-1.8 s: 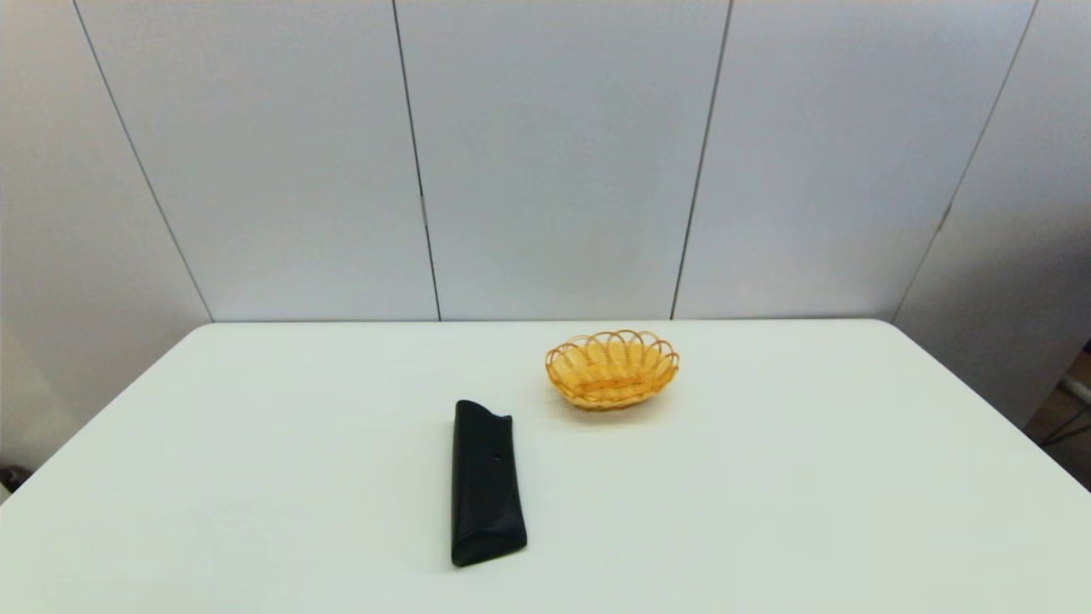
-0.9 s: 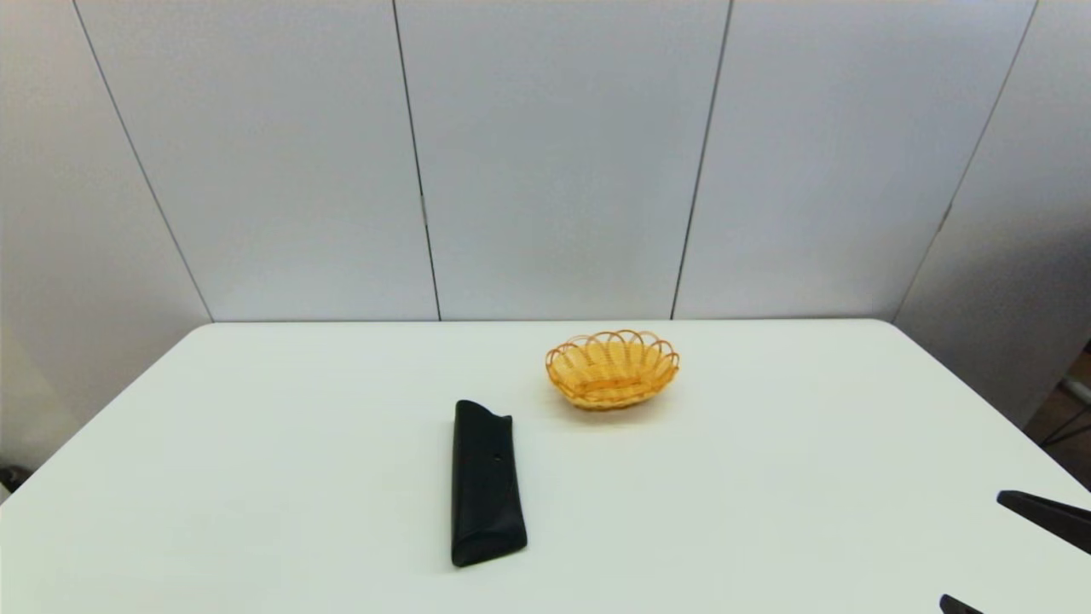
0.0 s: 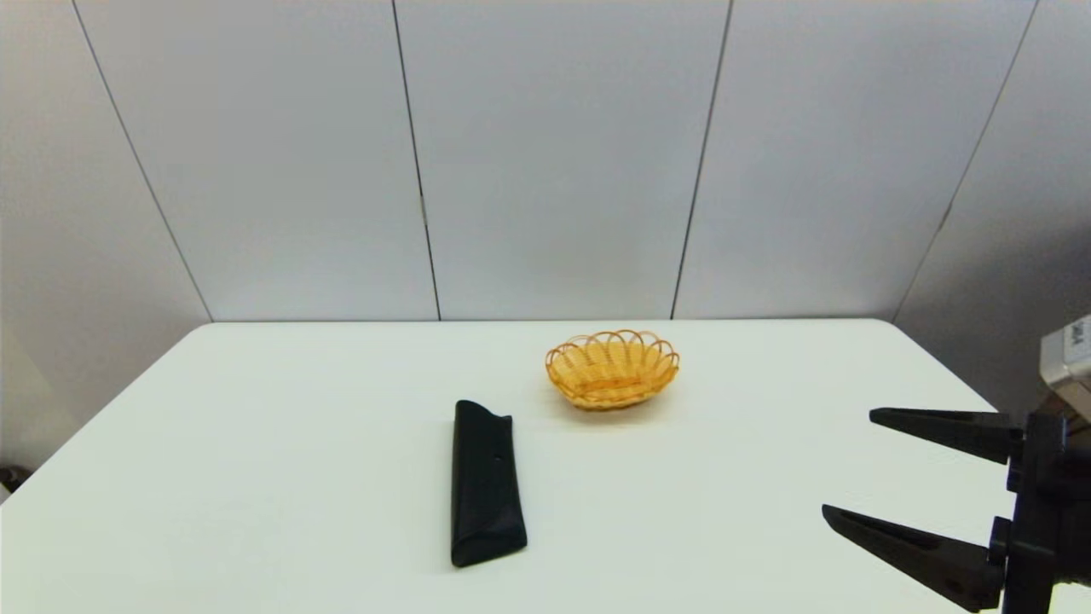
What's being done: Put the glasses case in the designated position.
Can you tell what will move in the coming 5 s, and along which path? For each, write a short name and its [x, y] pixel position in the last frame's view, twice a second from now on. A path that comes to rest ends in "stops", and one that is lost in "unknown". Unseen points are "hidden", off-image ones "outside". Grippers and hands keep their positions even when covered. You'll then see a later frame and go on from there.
robot's right gripper: [877, 465] [792, 393] [721, 395] [708, 450] [670, 461] [623, 465] [580, 485] [527, 468] [496, 470] stops

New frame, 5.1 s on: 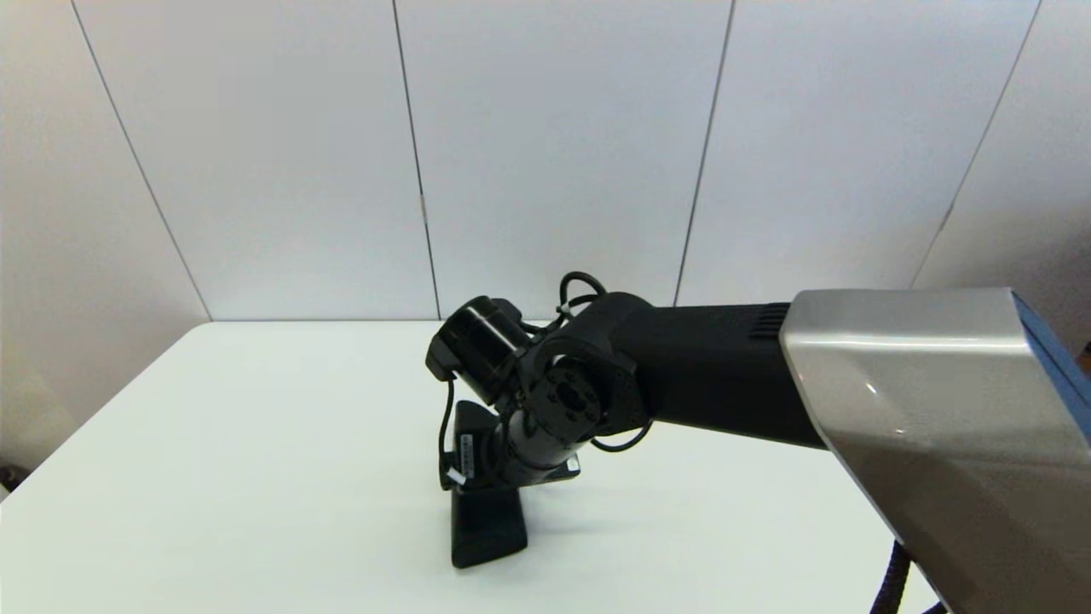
black glasses case: [486, 484] [486, 484] [486, 484] [486, 484] [486, 486] [482, 485] [482, 472] [504, 440] [576, 381] [673, 327] [735, 333]
robot's right gripper: [502, 472] [498, 473] [492, 482] [486, 487] [488, 488] [489, 488] [494, 473] [519, 440] [588, 380] [699, 330] [755, 336]

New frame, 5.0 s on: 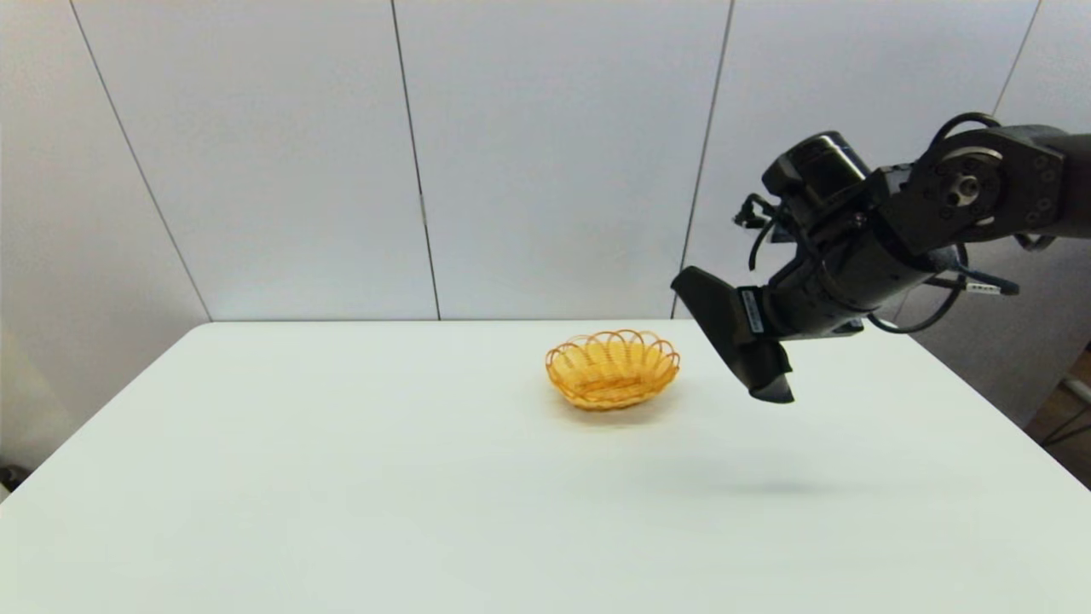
black glasses case: [735, 333] [762, 353] [756, 388] [750, 411] stops
robot's right gripper: [755, 336] [787, 358] [777, 359] [773, 352] [809, 324] [930, 342] outside outside outside outside outside

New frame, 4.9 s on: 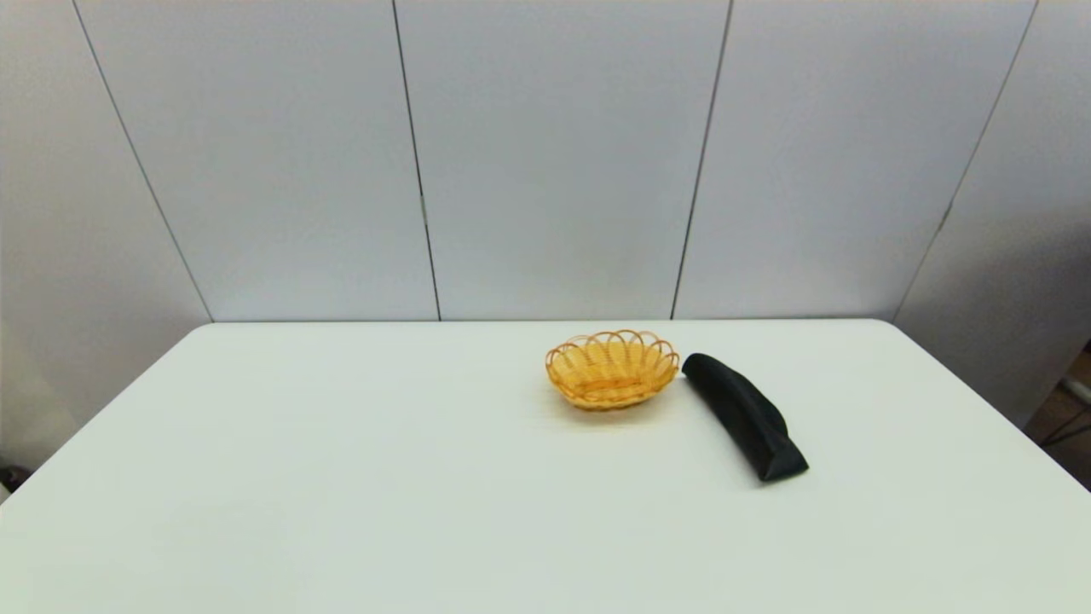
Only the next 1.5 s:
robot's right gripper: [711, 310] outside outside outside

